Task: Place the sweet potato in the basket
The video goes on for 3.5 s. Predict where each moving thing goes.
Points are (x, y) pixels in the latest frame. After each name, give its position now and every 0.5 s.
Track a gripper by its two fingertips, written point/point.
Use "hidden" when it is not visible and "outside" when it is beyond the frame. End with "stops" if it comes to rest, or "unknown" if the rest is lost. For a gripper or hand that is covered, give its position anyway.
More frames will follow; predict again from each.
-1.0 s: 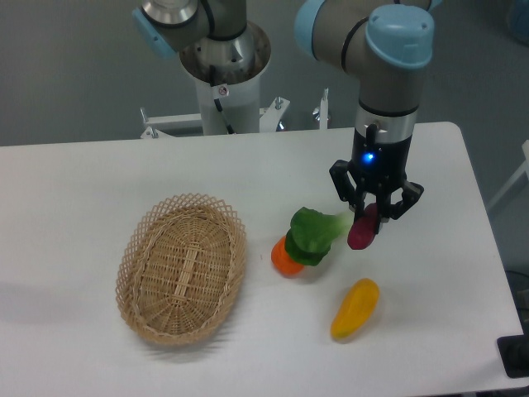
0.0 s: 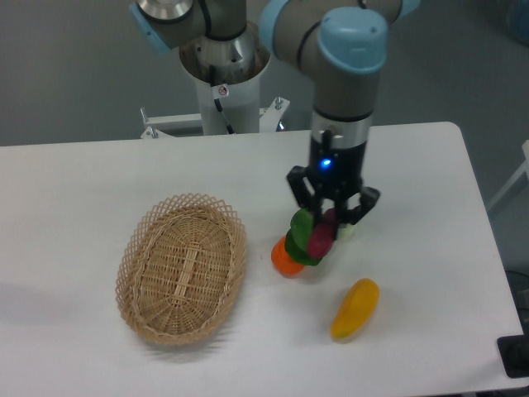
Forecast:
purple sweet potato: (322, 233) (238, 255) (188, 271) (182, 274) (184, 275) (183, 280) stops
gripper: (333, 236)/(318, 231) (242, 254)/(228, 250) (189, 273)/(177, 269) (190, 277)/(179, 273) (192, 277)/(180, 273) (200, 288)/(162, 272) (238, 303)/(194, 291) (325, 257)/(276, 242)

